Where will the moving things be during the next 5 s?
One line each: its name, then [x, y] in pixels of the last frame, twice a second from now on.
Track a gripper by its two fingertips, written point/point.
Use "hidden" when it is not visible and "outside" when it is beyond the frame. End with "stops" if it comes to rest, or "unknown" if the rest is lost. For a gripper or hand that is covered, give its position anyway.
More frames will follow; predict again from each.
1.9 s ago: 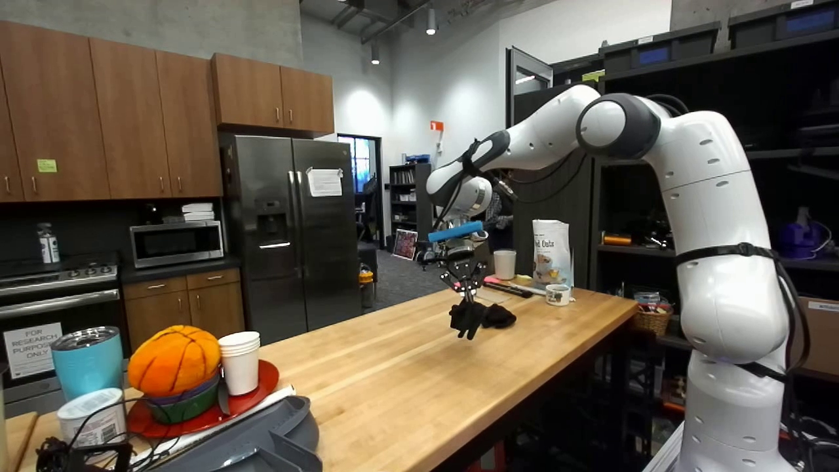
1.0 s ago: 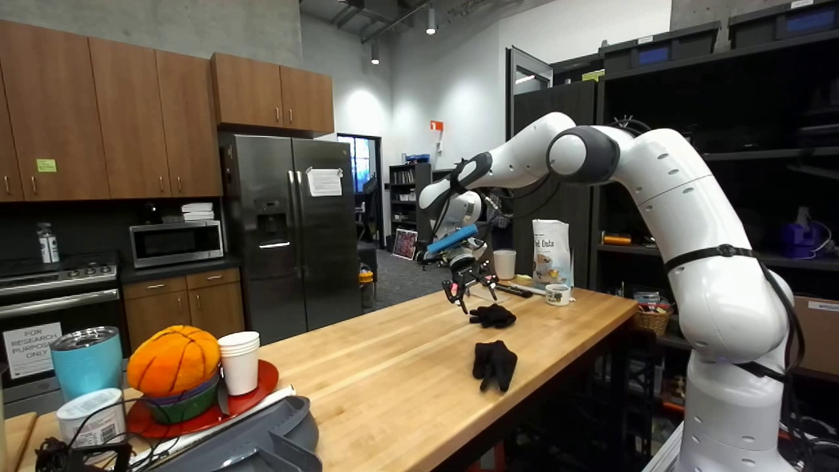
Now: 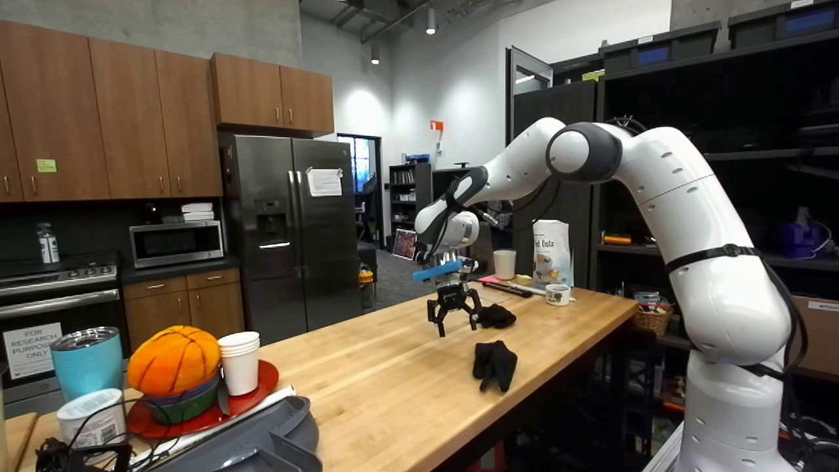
gripper: [474, 331]/[445, 337] [476, 341]/[445, 345] [486, 337]/[453, 339] [496, 346]/[462, 348] [505, 351]/[470, 353] [513, 353]/[486, 353] [509, 340]/[502, 340] [516, 337]/[495, 336] [528, 339]/[495, 338] [537, 336]/[503, 335] [540, 343]/[525, 344]

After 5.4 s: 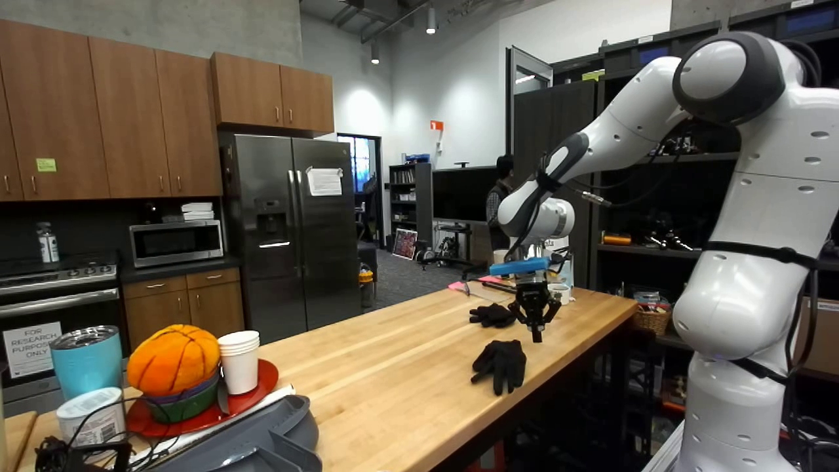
gripper: [538, 344]/[538, 344] [536, 345]/[536, 345] [523, 344]/[522, 344] [517, 348]/[517, 348] [510, 345]/[510, 345] [500, 336]/[500, 336] [492, 340]/[492, 340] [489, 345]/[489, 345] [491, 350]/[490, 350] stops

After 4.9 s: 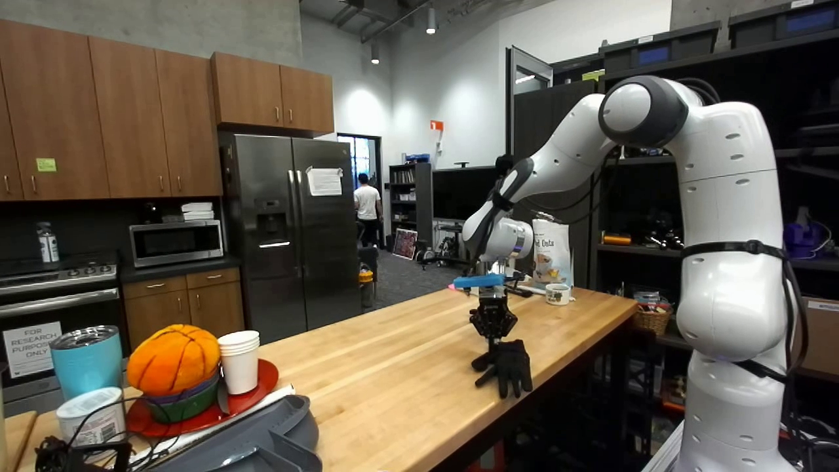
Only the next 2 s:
gripper: [494, 356]/[493, 356] [496, 345]/[496, 345] [498, 339]/[498, 339] [498, 337]/[498, 337] [492, 323]/[491, 323]

